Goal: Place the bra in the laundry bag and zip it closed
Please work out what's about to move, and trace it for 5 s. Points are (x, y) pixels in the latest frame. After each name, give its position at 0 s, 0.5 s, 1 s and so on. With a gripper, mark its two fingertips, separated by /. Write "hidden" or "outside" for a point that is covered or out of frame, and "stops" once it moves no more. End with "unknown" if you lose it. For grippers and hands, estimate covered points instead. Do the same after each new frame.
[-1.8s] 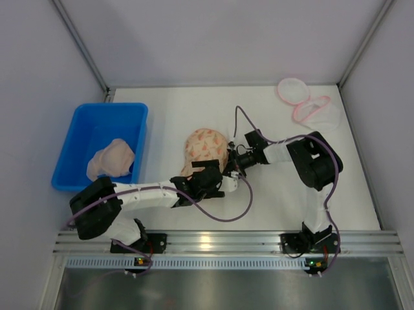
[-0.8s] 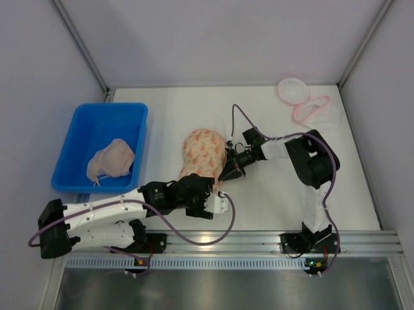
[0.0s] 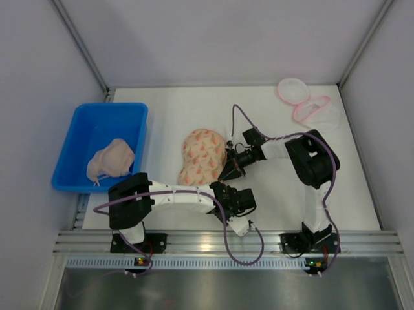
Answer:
orange patterned pouch: (202, 159) (199, 163) (196, 168) (194, 165) (193, 162) (192, 165) (199, 160) (206, 152) (208, 152) (216, 123) (212, 117)
robot's left gripper: (226, 193)/(216, 202) (219, 190)/(218, 191) (215, 207)/(215, 207) (212, 212)/(212, 212) (225, 191)/(225, 191) (217, 202)/(217, 202) (213, 206)/(210, 212) (208, 168)/(205, 192) (195, 155)/(198, 176) (211, 129)/(218, 143) (207, 106)/(220, 117)
robot's right gripper: (218, 181)/(218, 181) (219, 182)/(219, 182) (220, 178)/(220, 178) (219, 165)/(226, 172) (223, 174)/(232, 182) (223, 178)/(223, 178) (229, 180)/(229, 180) (239, 153)/(251, 157) (269, 118)/(288, 109) (286, 130)/(309, 121) (288, 134)/(309, 133)

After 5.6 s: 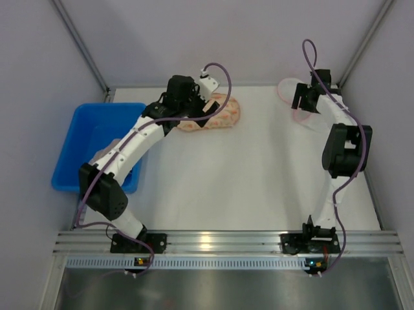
pink-rimmed mesh laundry bag: (309, 106) (305, 112) (286, 153) (286, 155) (285, 156) (283, 153) (280, 154) (276, 155) stops
robot's left gripper: (193, 100)/(209, 116) (190, 122)/(206, 137) (199, 141)/(214, 149) (220, 153)/(234, 157) (238, 149)/(249, 150) (245, 142)/(245, 142) (243, 135)/(243, 135) (233, 145)/(244, 149) (165, 113)/(181, 118) (105, 149)/(118, 148) (84, 165)/(95, 161)
robot's right gripper: (295, 108)/(311, 111) (290, 126)/(299, 127) (285, 163)/(292, 160) (299, 157)/(309, 154) (306, 158)/(307, 158) (311, 148)/(311, 148) (315, 162)/(315, 162) (310, 157)/(321, 156) (308, 128)/(330, 126) (278, 139)/(298, 135) (275, 144)/(295, 140)

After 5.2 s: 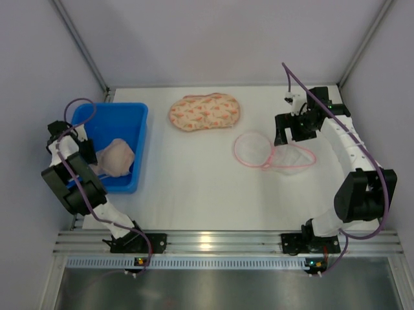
pale pink bra: (111, 160) (112, 146) (112, 133) (123, 124) (169, 140) (188, 161) (204, 179) (204, 179) (204, 179) (203, 177) (199, 171)
robot's left gripper: (86, 167)/(97, 164) (96, 166)/(97, 166) (83, 127)/(83, 127) (122, 100)/(122, 100) (153, 114)/(153, 114) (179, 151)/(179, 151) (207, 161)/(215, 168) (179, 165)/(184, 168) (172, 158)/(182, 163) (172, 152)/(181, 155) (176, 152)/(176, 152)
robot's right gripper: (275, 144)/(295, 140) (275, 145)/(295, 141) (276, 145)/(295, 141) (276, 144)/(296, 140) (276, 144)/(295, 140) (274, 145)/(293, 140) (273, 147)/(291, 143) (264, 157)/(275, 155) (246, 163)/(257, 161) (231, 170)/(242, 167) (229, 180)/(240, 177)

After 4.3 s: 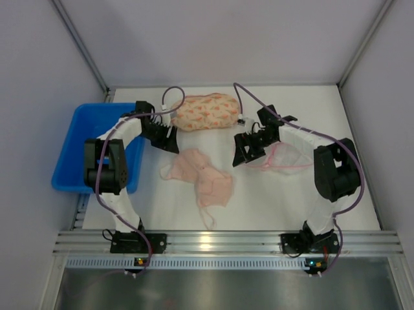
pale pink bra: (204, 179) (200, 173) (197, 168) (201, 179) (201, 178) (202, 178) (207, 177) (205, 174) (203, 168) stops
robot's left gripper: (170, 149)/(179, 152) (177, 157)/(177, 157) (179, 148)/(179, 148) (201, 182)/(201, 183) (192, 166)/(198, 171) (183, 176)/(184, 176) (194, 180)/(194, 180) (194, 176)/(199, 176) (189, 167)/(199, 183) (195, 170)/(200, 191) (197, 168)/(199, 175)
robot's right gripper: (234, 165)/(245, 162) (231, 180)/(242, 176) (226, 182)/(236, 180) (236, 171)/(246, 172) (230, 168)/(242, 169) (212, 169)/(225, 172) (204, 175)/(216, 178) (208, 177)/(208, 177) (205, 167)/(205, 167) (204, 168)/(204, 168) (202, 175)/(202, 175)

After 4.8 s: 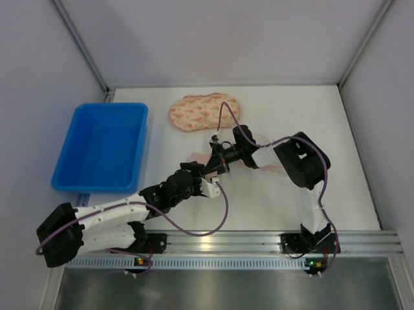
pale pink bra: (202, 168) (200, 169) (213, 169) (231, 165) (223, 163) (215, 161) (217, 168) (225, 169) (226, 167) (228, 166) (229, 164)
pink-rimmed mesh laundry bag: (275, 155) (275, 155) (275, 155) (275, 155) (258, 157) (241, 158) (226, 166) (221, 169) (216, 167) (220, 164) (223, 160)
robot's left gripper: (196, 162)/(200, 178) (196, 176)/(196, 178) (201, 183)/(201, 185) (232, 167)/(233, 169) (248, 155)/(249, 155) (216, 160)/(217, 161) (218, 166)/(219, 166) (232, 171)/(234, 171) (206, 153)/(208, 153) (220, 163)/(222, 163) (228, 164)/(232, 164)
robot's right gripper: (202, 175)/(202, 175) (198, 161)/(204, 169) (232, 132)/(244, 133) (297, 145)/(316, 143) (302, 158)/(318, 157) (270, 157)/(270, 157) (249, 154)/(249, 154) (244, 157)/(244, 157) (238, 161)/(238, 161) (226, 170)/(226, 170) (245, 170)/(245, 170)

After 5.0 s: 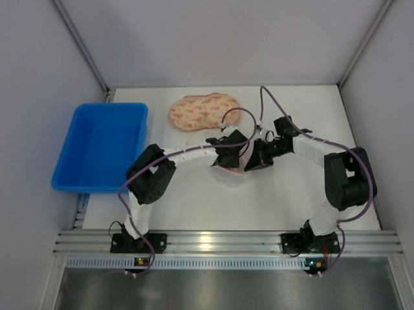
pale pink bra: (230, 164) (229, 166) (229, 167) (228, 169) (228, 171) (227, 173) (230, 174) (231, 183) (229, 189) (226, 192) (225, 184)
pink-rimmed mesh laundry bag: (223, 160) (223, 162) (222, 164) (222, 165) (222, 167) (222, 168) (227, 170) (230, 172) (229, 180) (227, 191) (226, 182)
robot's left gripper: (227, 164)/(234, 164) (225, 159)/(242, 163) (234, 166)/(234, 166) (230, 165)/(240, 164) (180, 144)/(194, 143) (183, 156)/(194, 155) (200, 152)/(205, 150) (215, 140)/(215, 140) (218, 157)/(218, 158) (215, 174)/(215, 174) (216, 166)/(214, 176)
robot's right gripper: (245, 170)/(245, 170) (245, 170)/(245, 170) (246, 171)/(246, 171) (246, 168)/(246, 168) (246, 177)/(248, 177) (238, 178)/(245, 175) (252, 152)/(262, 151) (262, 137)/(273, 139) (255, 132)/(263, 132) (244, 152)/(250, 150) (244, 154)/(251, 152)

